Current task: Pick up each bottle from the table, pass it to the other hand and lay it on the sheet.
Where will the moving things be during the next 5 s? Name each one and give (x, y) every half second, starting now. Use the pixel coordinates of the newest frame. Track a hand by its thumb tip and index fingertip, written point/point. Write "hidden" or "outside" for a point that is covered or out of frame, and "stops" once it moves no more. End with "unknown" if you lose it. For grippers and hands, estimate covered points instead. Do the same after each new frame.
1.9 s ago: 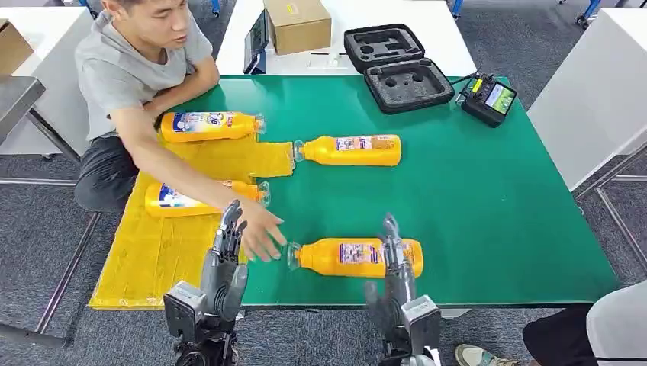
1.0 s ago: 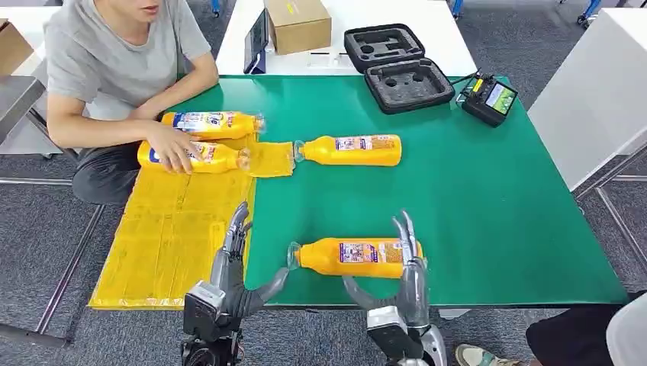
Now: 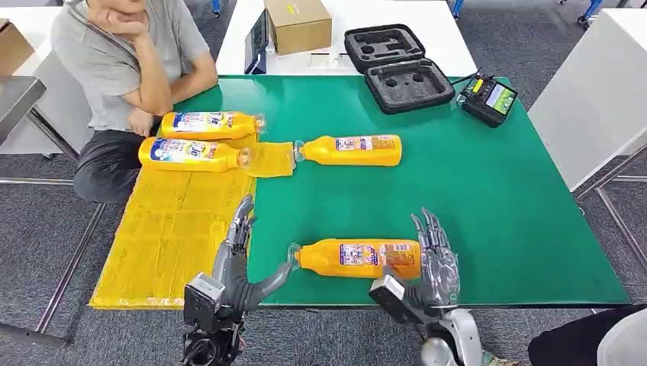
orange detergent bottle: (357, 258) (357, 254) (357, 250) (356, 249) (356, 249) (356, 246) (353, 239) (354, 230) (351, 228) stops
left robot hand: (290, 263)/(251, 196) (295, 259)/(256, 191) (300, 255)/(262, 186) (302, 255)/(266, 188) (304, 255)/(270, 190) (306, 254)/(272, 190) (306, 253)/(273, 188) (305, 251)/(273, 186) (300, 248)/(258, 183) (267, 223)/(202, 162) (303, 248)/(261, 193)
right robot hand: (385, 267)/(412, 214) (383, 271)/(405, 216) (380, 275)/(397, 218) (379, 274)/(388, 219) (378, 273)/(378, 220) (380, 269)/(378, 215) (379, 261)/(381, 213) (383, 251)/(383, 211) (385, 253)/(381, 218) (377, 262)/(382, 220) (369, 262)/(382, 217)
human hand on the left: (109, 12)/(91, 14) (119, 19)/(97, 24) (129, 26)/(103, 34) (130, 28)/(104, 36) (131, 30)/(104, 37) (133, 29)/(105, 36) (136, 32)/(108, 38) (136, 32)/(109, 38) (132, 32)/(105, 38) stops

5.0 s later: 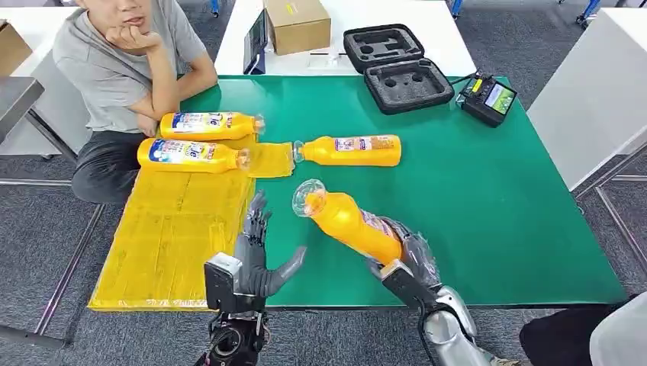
orange detergent bottle: (353, 224) (347, 218) (341, 213) (339, 213) (332, 213) (328, 213) (328, 210) (323, 212) (316, 212) stops
left robot hand: (303, 248)/(261, 193) (321, 253)/(284, 199) (336, 258)/(304, 204) (339, 259)/(306, 205) (339, 250)/(303, 202) (341, 243)/(302, 201) (348, 242)/(312, 205) (349, 241)/(311, 206) (343, 238)/(302, 207) (339, 235)/(300, 206) (339, 235)/(299, 205)
right robot hand: (369, 262)/(382, 217) (359, 260)/(374, 214) (350, 259)/(367, 211) (346, 258)/(361, 212) (341, 260)/(356, 215) (336, 262)/(352, 216) (334, 264)/(352, 216) (327, 270)/(348, 222) (320, 272)/(342, 227) (315, 273)/(340, 227) (307, 276)/(340, 223)

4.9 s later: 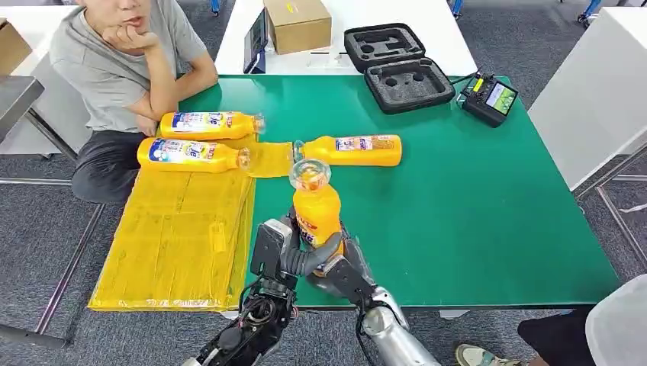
orange detergent bottle: (317, 215) (317, 216) (308, 208) (291, 197) (272, 188) (246, 183) (225, 189) (212, 198) (198, 207) (199, 208) (203, 206)
left robot hand: (339, 235)/(299, 205) (339, 235)/(300, 203) (328, 230)/(291, 191) (310, 218)/(272, 181) (289, 208)/(259, 165) (262, 205)/(251, 159) (241, 209)/(240, 166) (227, 215)/(227, 178) (212, 221)/(215, 189) (216, 222)/(222, 188) (222, 222)/(231, 185)
right robot hand: (307, 276)/(340, 222) (304, 276)/(340, 227) (298, 284)/(328, 227) (297, 283)/(322, 223) (297, 285)/(322, 222) (297, 289)/(322, 224) (296, 290)/(319, 225) (294, 290)/(318, 226) stops
human hand on the left: (128, 27)/(102, 33) (139, 20)/(118, 17) (247, 91)/(256, 90) (286, 131)/(302, 128) (295, 141)/(312, 142) (234, 99)/(246, 106) (194, 67)/(203, 74) (197, 57)/(205, 62) (200, 46)/(208, 50) (207, 41)/(215, 45) (212, 35)/(219, 40)

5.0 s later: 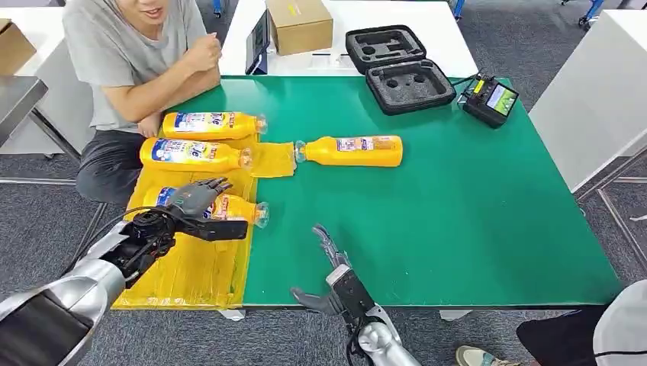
orange detergent bottle: (203, 206) (203, 206) (204, 201) (205, 200) (204, 202) (202, 204) (202, 205) (202, 205) (184, 189) (182, 184) (183, 181)
orange detergent bottle: (350, 151) (350, 151) (350, 151) (350, 151) (349, 151) (346, 170) (338, 217) (330, 264) stops
left robot hand: (222, 222)/(231, 185) (222, 222)/(231, 185) (228, 220)/(239, 177) (231, 218)/(242, 170) (229, 244)/(239, 181) (234, 274)/(235, 198) (251, 285)/(237, 207) (269, 296)/(240, 216) (281, 293)/(256, 212) (292, 282)/(268, 201) (299, 280)/(279, 199)
right robot hand: (292, 289)/(313, 227) (293, 290)/(314, 230) (293, 294)/(312, 233) (294, 296)/(315, 235) (295, 295)/(319, 232) (302, 291)/(331, 225) (321, 285)/(354, 220) (339, 279)/(376, 215) (344, 295)/(354, 234) (356, 295)/(358, 237) (364, 297)/(364, 241)
human hand on the left: (212, 35)/(219, 40) (231, 30)/(240, 39) (288, 154)/(305, 155) (294, 158)/(313, 150) (299, 160)/(318, 149) (288, 164)/(305, 160) (256, 174)/(264, 186) (224, 185)/(222, 211) (191, 175)/(196, 204) (189, 167)/(192, 198) (194, 153)/(195, 194)

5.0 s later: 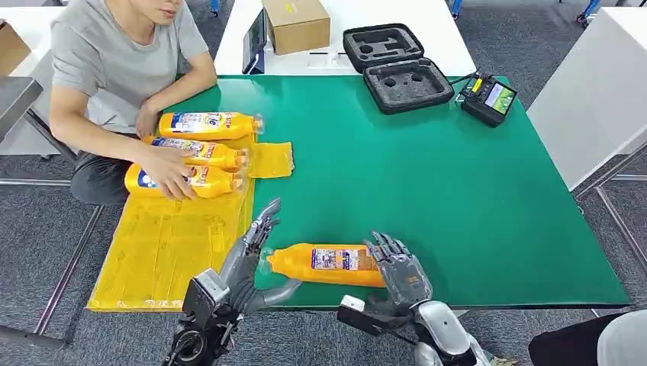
orange detergent bottle: (330, 264) (330, 264) (329, 260) (325, 257) (322, 254) (320, 251) (321, 249) (323, 245) (325, 242) stops
left robot hand: (299, 280)/(279, 199) (303, 283)/(283, 202) (302, 280)/(282, 199) (304, 280)/(284, 200) (306, 280)/(287, 200) (309, 281)/(289, 200) (310, 282)/(292, 201) (295, 265)/(261, 188) (288, 254)/(247, 188) (285, 246)/(240, 191) (298, 255)/(256, 208)
right robot hand: (364, 297)/(364, 241) (362, 296)/(360, 239) (350, 283)/(354, 223) (352, 280)/(353, 227) (354, 278)/(353, 230) (358, 275)/(354, 231) (360, 275)/(355, 230) (359, 279)/(360, 232) (359, 280)/(363, 231) (359, 281)/(365, 230) (354, 283)/(365, 231)
human hand on the left: (194, 153)/(195, 194) (206, 148)/(206, 186) (189, 109)/(197, 123) (167, 77)/(163, 88) (145, 45)/(128, 53) (131, 27)/(107, 33) (138, 31)/(113, 37) (132, 25)/(109, 29) stops

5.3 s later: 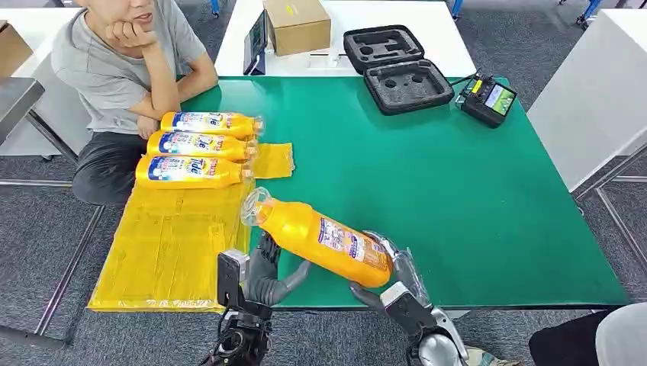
orange detergent bottle: (320, 239) (317, 236) (310, 234) (303, 232) (295, 231) (297, 232) (299, 233) (294, 230) (279, 222) (249, 217) (245, 213)
left robot hand: (308, 263)/(269, 220) (317, 277)/(295, 228) (318, 269)/(296, 217) (319, 261)/(297, 205) (320, 253)/(297, 193) (322, 253)/(304, 202) (323, 254)/(311, 210) (318, 251)/(303, 213) (305, 243)/(273, 207) (276, 234)/(231, 192) (256, 238)/(243, 184)
right robot hand: (351, 284)/(364, 232) (350, 281)/(361, 227) (341, 281)/(353, 227) (333, 280)/(346, 227) (325, 280)/(339, 227) (321, 284)/(336, 226) (318, 289)/(334, 225) (321, 287)/(333, 225) (332, 277)/(336, 226) (351, 271)/(341, 230) (354, 270)/(343, 228)

